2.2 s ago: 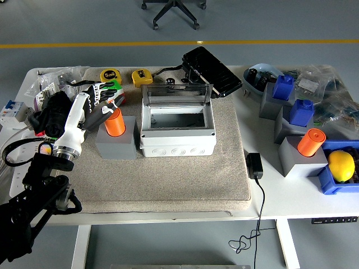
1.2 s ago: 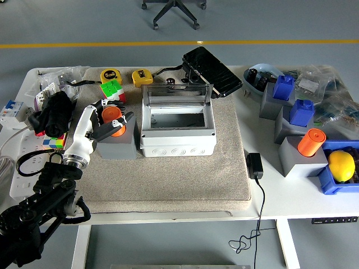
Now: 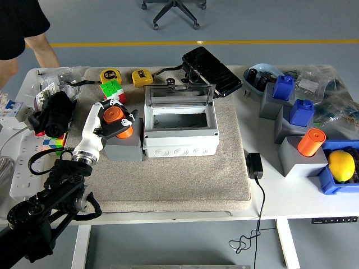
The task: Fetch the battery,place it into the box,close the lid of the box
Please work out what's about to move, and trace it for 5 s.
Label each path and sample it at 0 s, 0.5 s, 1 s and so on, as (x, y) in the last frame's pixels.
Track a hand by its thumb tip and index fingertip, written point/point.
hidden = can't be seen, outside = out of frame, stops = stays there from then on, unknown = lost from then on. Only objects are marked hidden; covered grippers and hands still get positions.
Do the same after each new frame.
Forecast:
orange cylindrical battery: (118, 122) (126, 115) (163, 108) (180, 112) (188, 115) (190, 117) (188, 119) (184, 120) (174, 122) stops
white and black robot hand: (136, 112)/(130, 114) (147, 106)/(140, 109) (188, 114)/(178, 104) (204, 124)/(197, 105) (211, 130)/(206, 108) (214, 135)/(209, 112) (215, 136)/(208, 113) (215, 135)/(208, 111) (217, 131)/(214, 106) (211, 120)/(205, 95) (184, 122)/(177, 100)
human hand (bead bracelet) on the left: outside outside (55, 59)/(54, 64) (72, 50)/(70, 54) (84, 46)/(82, 50) (81, 51)/(79, 56) (85, 52)/(82, 56) (84, 52)/(82, 56) (85, 53)/(83, 58) stops
human hand (smartwatch) on the right: outside outside (150, 25)/(156, 33) (159, 65)/(169, 73) (162, 87)/(172, 93) (163, 86)/(174, 94) (163, 86)/(174, 94) (163, 86)/(173, 96) (163, 86)/(173, 97) (163, 86)/(174, 99) (163, 86)/(175, 100)

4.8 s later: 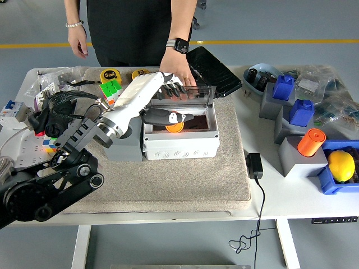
orange cylindrical battery: (174, 122) (174, 122) (178, 122) (191, 122) (192, 126) stops
tinted transparent box lid: (179, 97) (179, 97) (179, 97) (179, 97) (179, 97) (180, 98) (180, 103) (181, 118) stops
white and black robot hand: (194, 117)/(186, 92) (170, 130)/(164, 111) (184, 140)/(179, 121) (225, 136)/(220, 115) (228, 108)/(221, 84) (203, 89)/(192, 63) (200, 114)/(188, 92) (202, 123)/(190, 105) (197, 111)/(185, 96) (148, 54)/(139, 48) (91, 42)/(87, 42)
human hand (bead bracelet) on the left: (86, 53)/(85, 58) (86, 53)/(85, 58) (86, 53)/(85, 58) (87, 54)/(85, 59) (88, 54)/(86, 59) (88, 53)/(86, 59) (88, 54)/(86, 59) (90, 52)/(88, 57) (95, 47)/(93, 51) outside outside
human hand (smartwatch) on the right: (163, 86)/(175, 100) (163, 86)/(175, 100) (163, 86)/(175, 100) (163, 86)/(175, 100) (163, 86)/(174, 100) (163, 86)/(175, 100) (163, 86)/(175, 98) (164, 86)/(174, 96) (162, 85)/(172, 94) (128, 71)/(139, 79) (20, 43)/(23, 45)

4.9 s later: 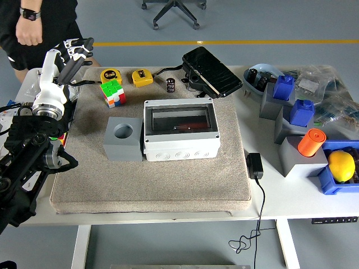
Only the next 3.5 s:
white and black robot hand: (92, 40)/(87, 40) (86, 49)/(83, 49) (91, 60)/(87, 60) (98, 70)/(93, 69) (103, 75)/(97, 73) (106, 74)/(101, 74) (105, 72)/(100, 72) (103, 70)/(98, 70)

